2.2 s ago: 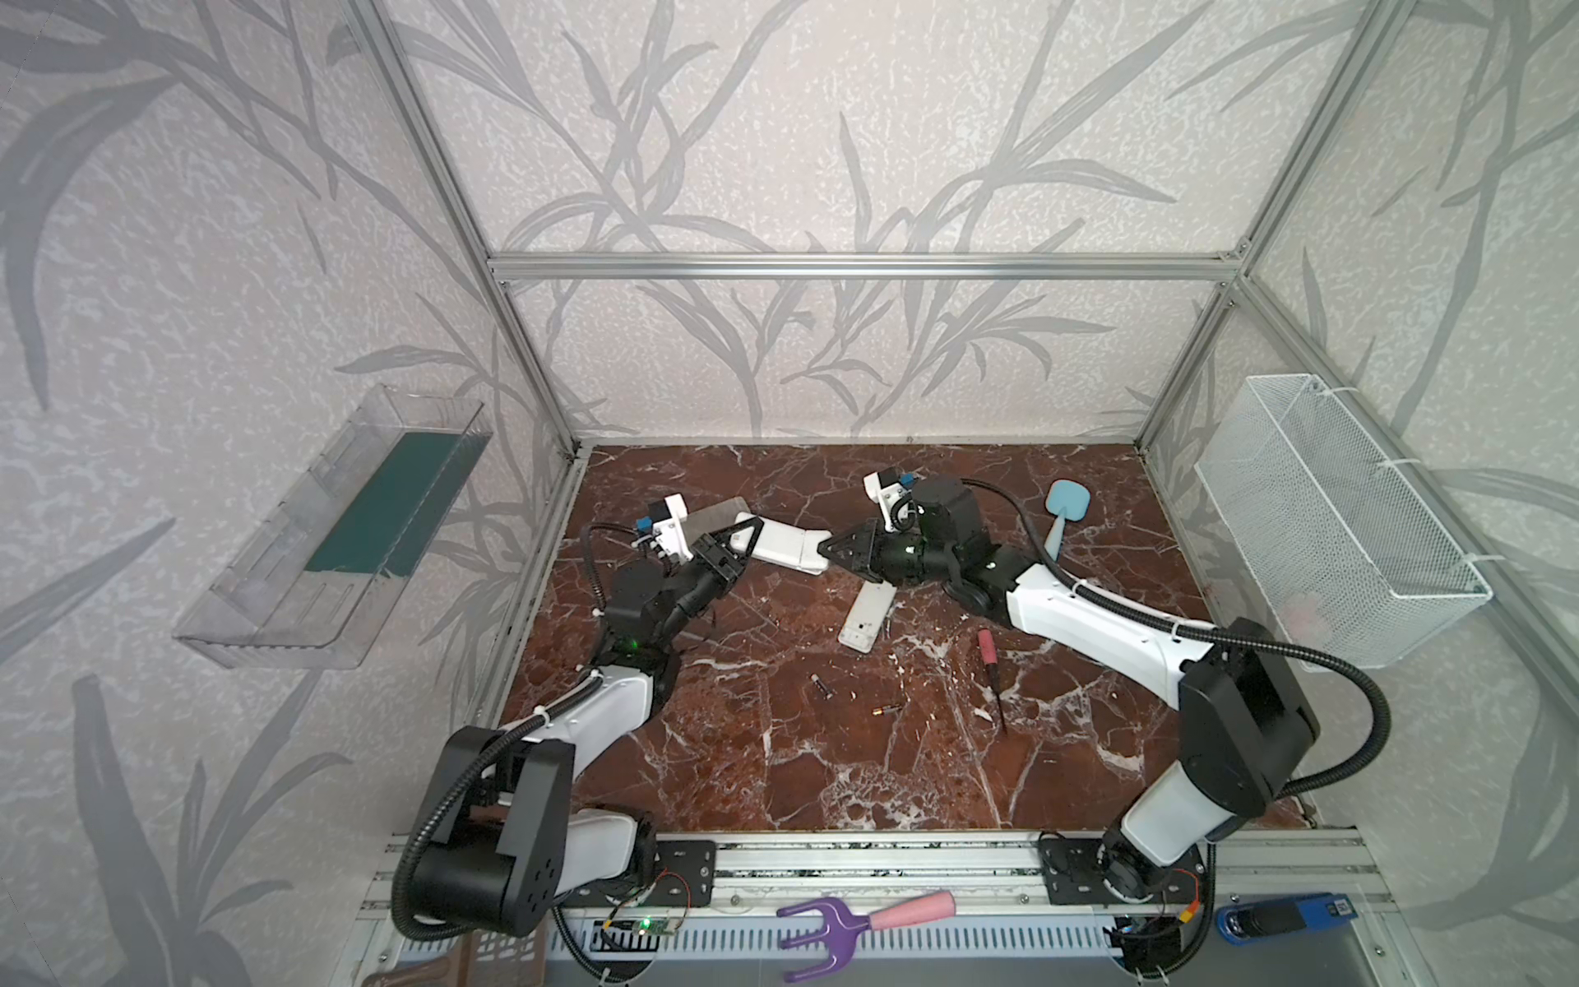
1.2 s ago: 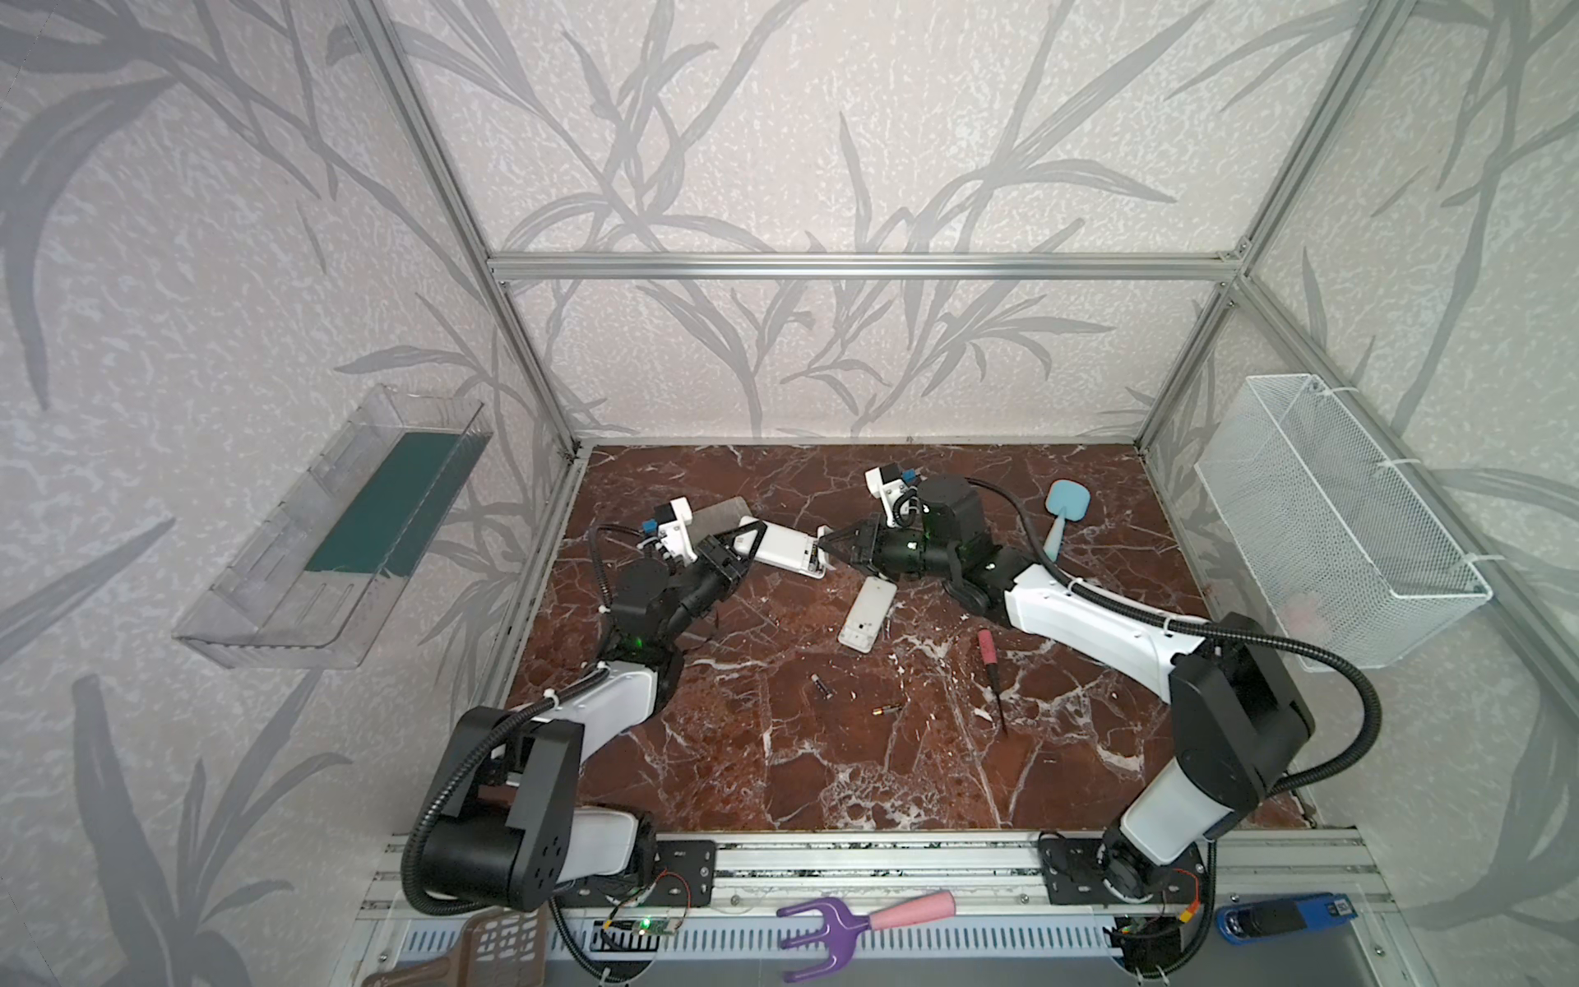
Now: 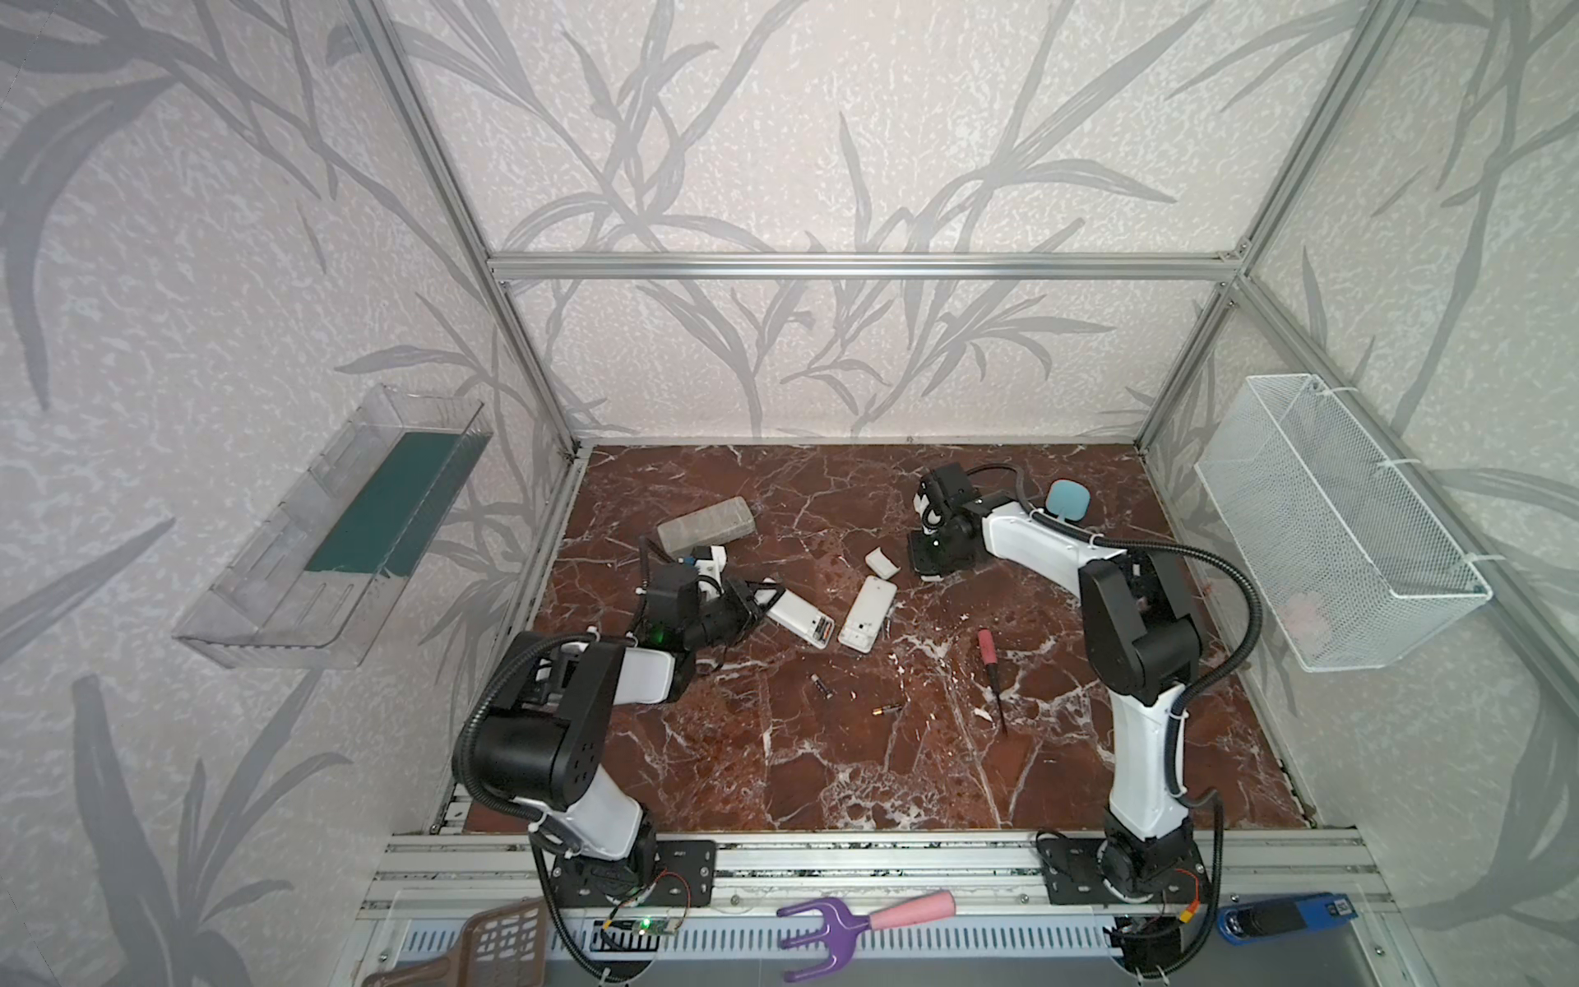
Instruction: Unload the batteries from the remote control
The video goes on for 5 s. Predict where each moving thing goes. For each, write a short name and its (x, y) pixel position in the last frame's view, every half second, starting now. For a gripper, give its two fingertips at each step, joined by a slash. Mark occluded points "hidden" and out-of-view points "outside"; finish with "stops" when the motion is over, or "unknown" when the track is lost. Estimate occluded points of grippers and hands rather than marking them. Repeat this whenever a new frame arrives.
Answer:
white remote control: (797, 617) (791, 627) (778, 635) (769, 639) (766, 640) (765, 642) (765, 642) hidden hidden hidden hidden
red-handled screwdriver: (992, 676) (992, 676) (992, 676) (992, 676) (992, 676) (992, 676) (984, 663) (944, 620) (881, 566) (855, 550) (844, 550)
robot's left gripper: (784, 595)/(786, 591) (782, 598)/(784, 593) (763, 616)/(766, 612) (739, 628)/(753, 614) (713, 622)/(735, 608) (704, 618)/(727, 605) (708, 624)/(729, 613) (773, 602)/(792, 604) (846, 611)/(863, 627) (836, 601)/(855, 621) (836, 608)/(847, 622)
robot's right gripper: (918, 565)/(919, 565) (913, 571)/(929, 570) (928, 577)/(948, 577) (963, 630)/(993, 632) (978, 646)/(1010, 648) (971, 661)/(1003, 664) (977, 657)/(988, 658) (935, 572)/(945, 572) (872, 539)/(878, 536) (843, 539)/(845, 534) (843, 537)/(843, 531)

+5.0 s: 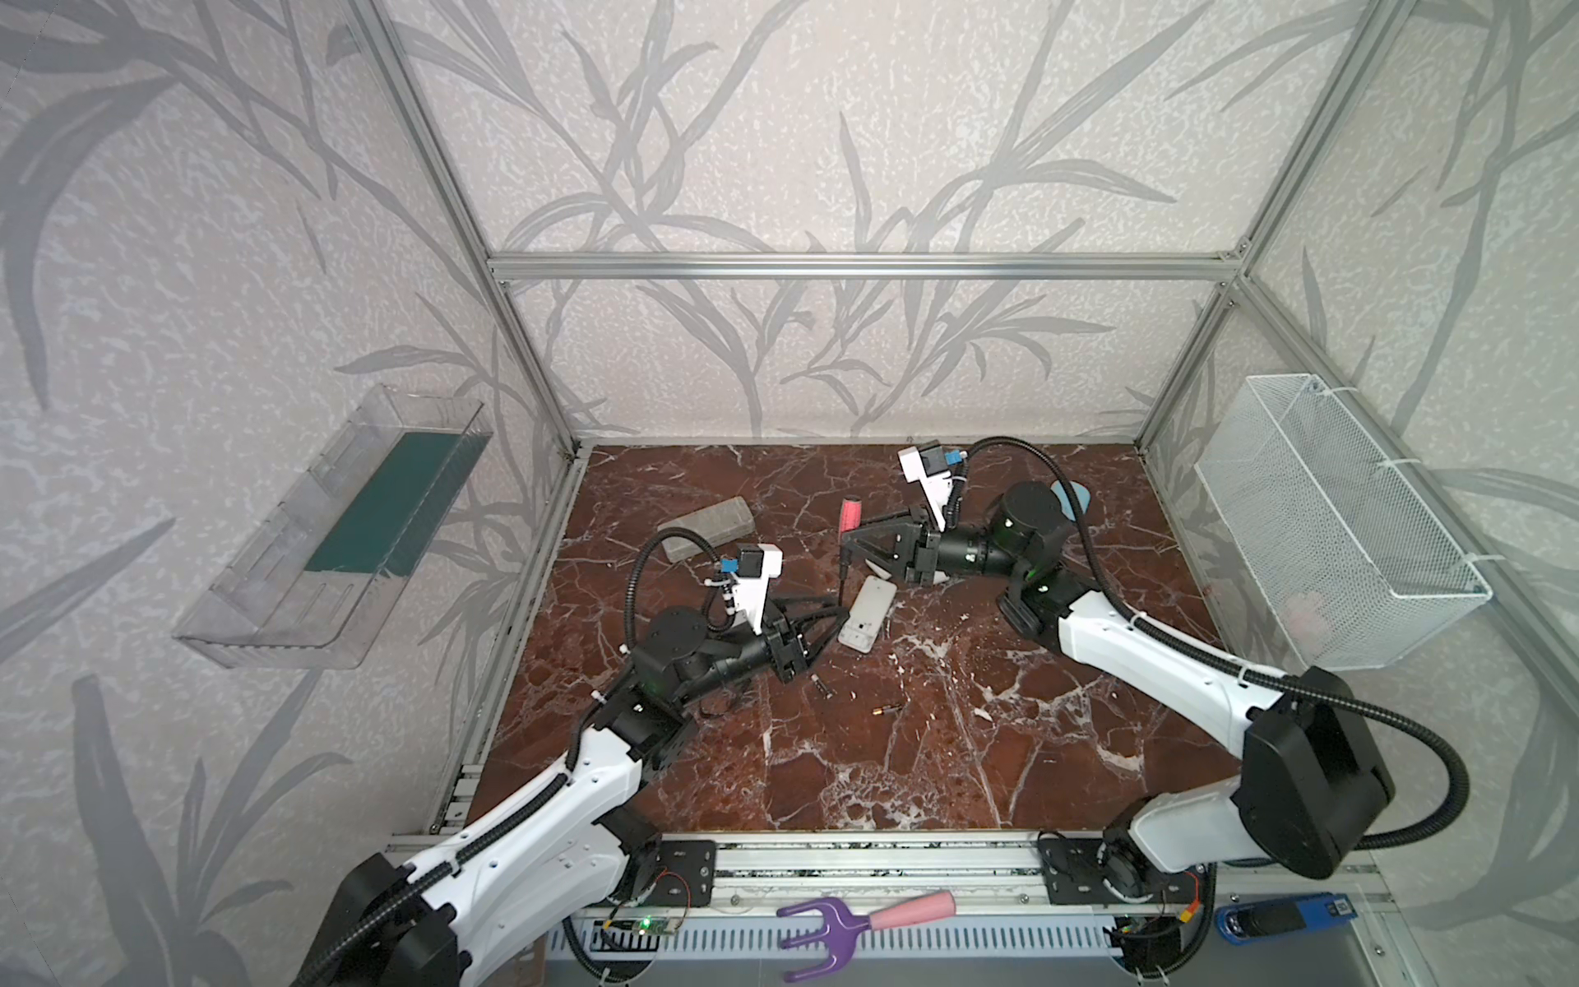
white remote control: hidden hidden hidden (765, 642) (765, 642) (765, 642) (765, 642) (765, 642) (775, 635) (784, 627) (792, 622)
red-handled screwdriver: (844, 550) (841, 557) (837, 556) (828, 561) (826, 573) (825, 583) (820, 598) (819, 617) stops
robot's left gripper: (836, 608)/(847, 622) (846, 611)/(852, 620) (851, 621)/(851, 621) (825, 613)/(825, 613) (821, 620)/(821, 621) (816, 620)/(820, 623) (742, 608)/(774, 607) (745, 661)/(764, 644) (781, 630)/(791, 618) (779, 645)/(789, 633) (789, 656)/(800, 645)
robot's right gripper: (843, 537)/(843, 531) (838, 546)/(839, 541) (842, 544)/(845, 538) (840, 550)/(858, 545) (814, 552)/(835, 549) (814, 556)/(821, 555) (816, 566)/(826, 559) (801, 600)/(810, 591) stops

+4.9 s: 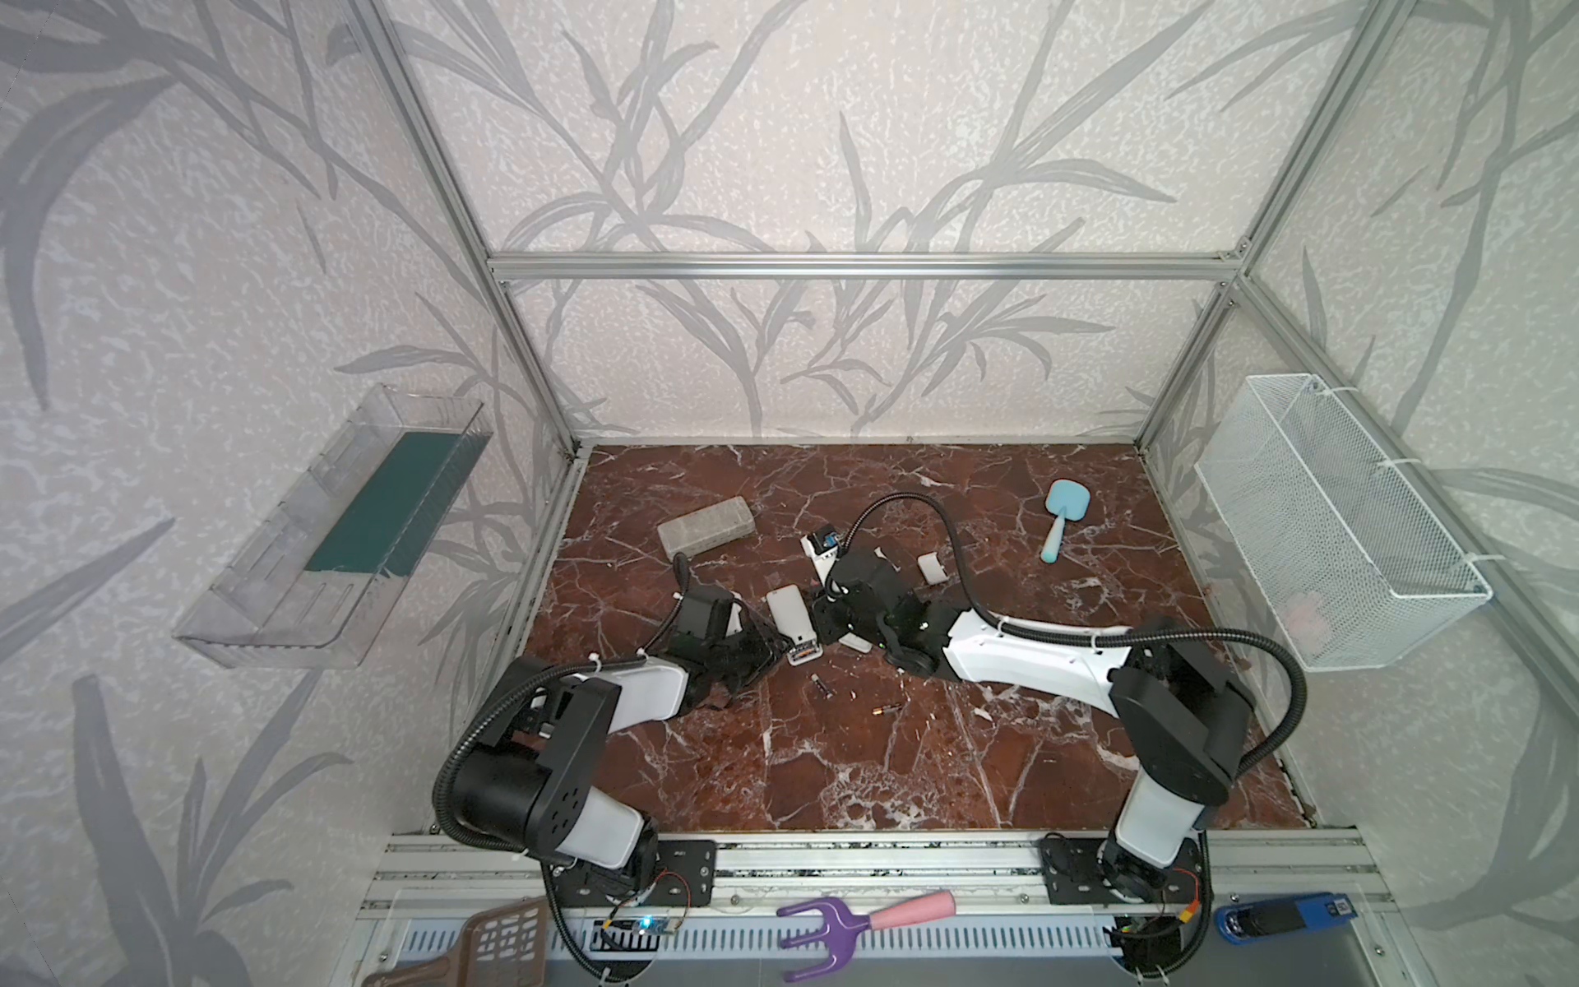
robot's right gripper: (804, 591)/(814, 586) (805, 591)/(815, 585) (805, 591)/(816, 585) (805, 591)/(816, 585) (806, 591)/(816, 585) (804, 589)/(815, 583) (803, 588)/(814, 582) (803, 591)/(814, 584) (812, 584)/(823, 580) (825, 578)/(836, 576) (836, 577)/(847, 577)

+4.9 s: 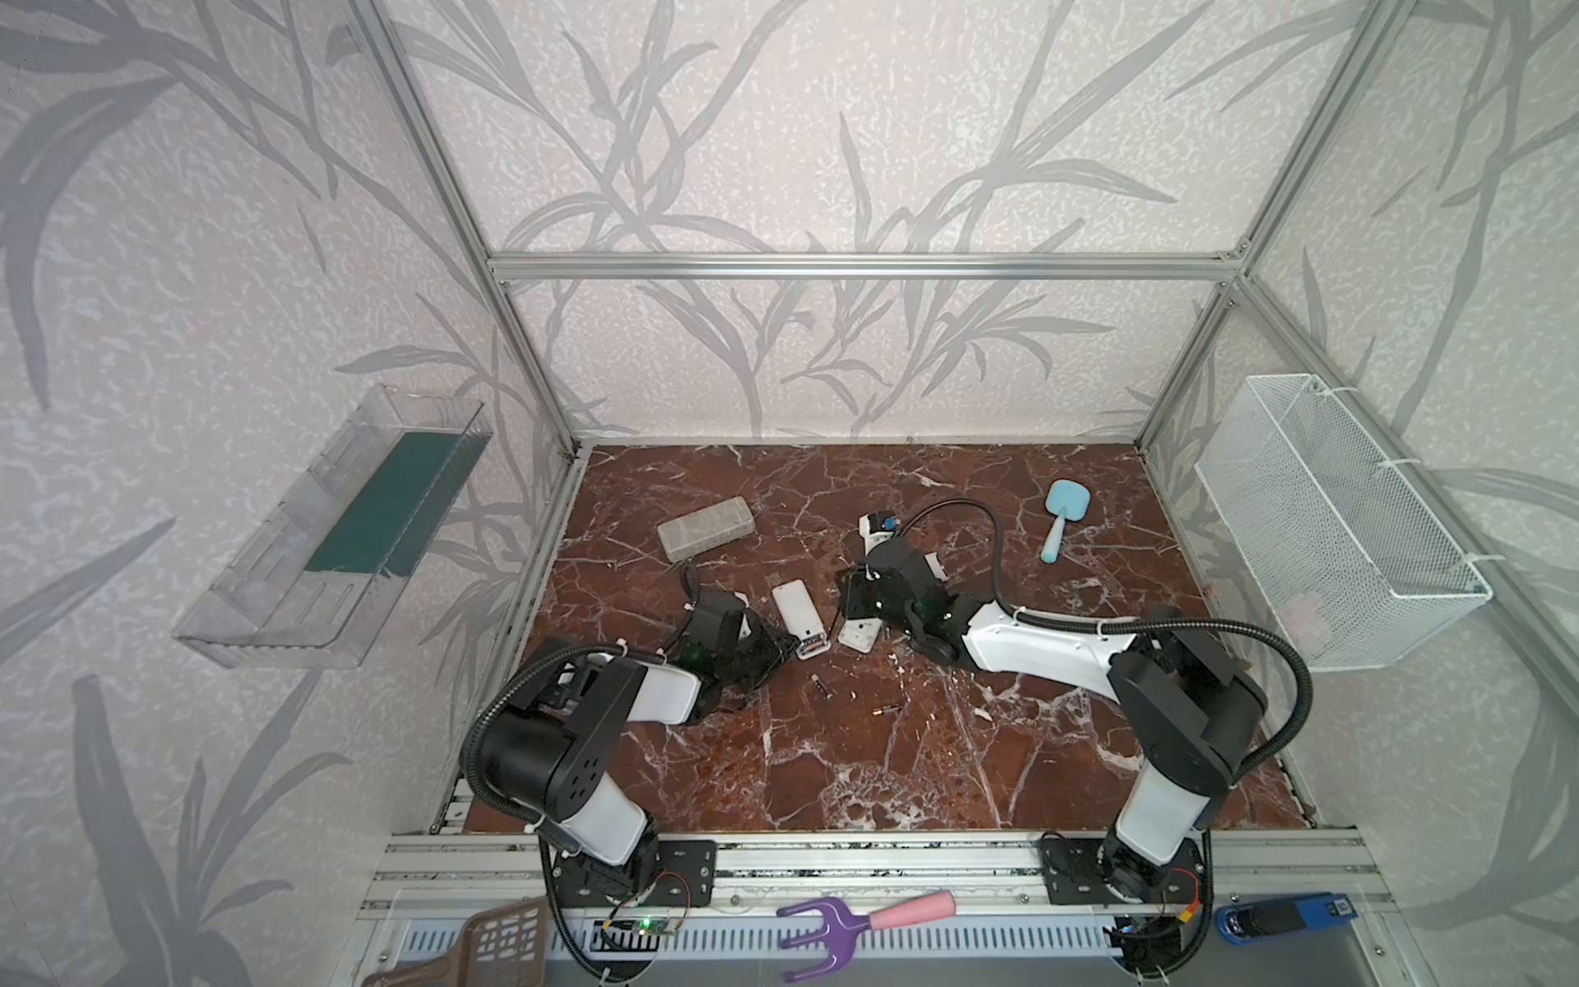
white remote control: (802, 617) (802, 617) (801, 616) (798, 613) (803, 614) (811, 614) (814, 614) (814, 614) (817, 614) (817, 614) (847, 636)

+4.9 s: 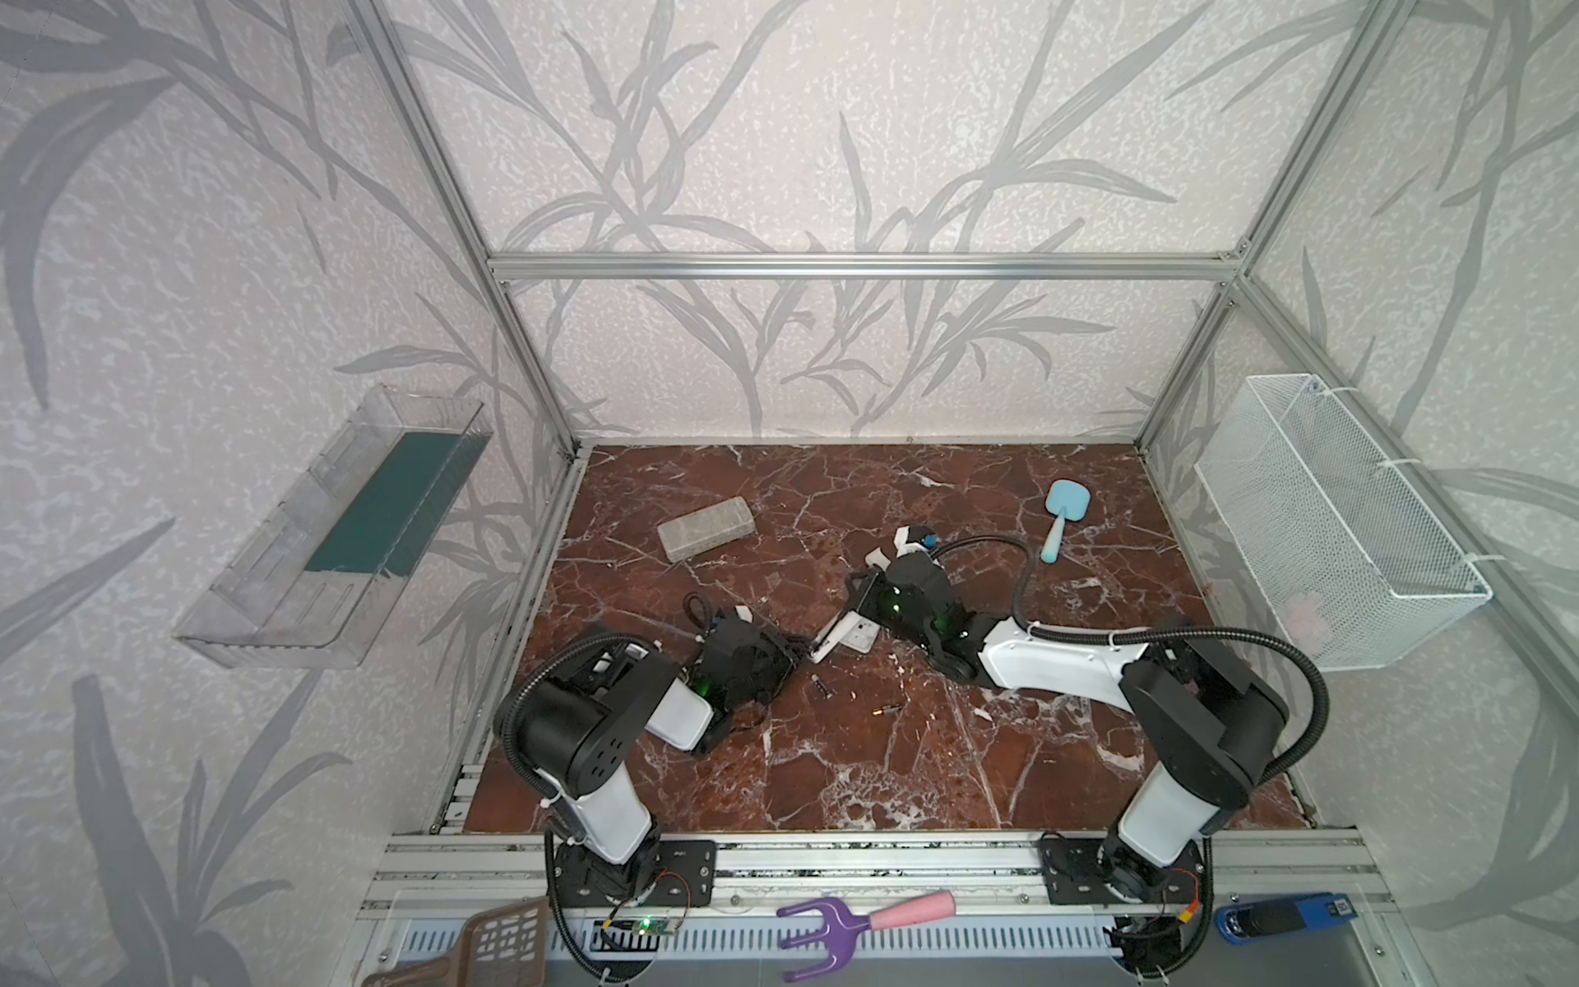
white remote control: (841, 627) (868, 674) stops
red-handled screwdriver: (839, 612) (834, 609) (859, 609) (859, 632) (853, 636) (837, 643) (832, 651) (834, 655) (838, 656) (851, 648) (857, 645)
robot's left gripper: (808, 651)/(812, 645) (820, 662)/(824, 656) (816, 664)/(822, 658) (796, 659)/(808, 651) (762, 660)/(772, 654) (816, 689)/(820, 687) (832, 699)/(832, 699) (836, 698)/(836, 697) stops
robot's right gripper: (848, 578)/(856, 583) (836, 577)/(845, 581) (861, 569)/(871, 571) (858, 588)/(869, 588) (839, 596)/(850, 594) (823, 602)/(834, 597) (811, 613)/(821, 607) (817, 619)/(827, 612) (820, 626)/(830, 619) (840, 615)/(851, 612) (851, 612)/(861, 612)

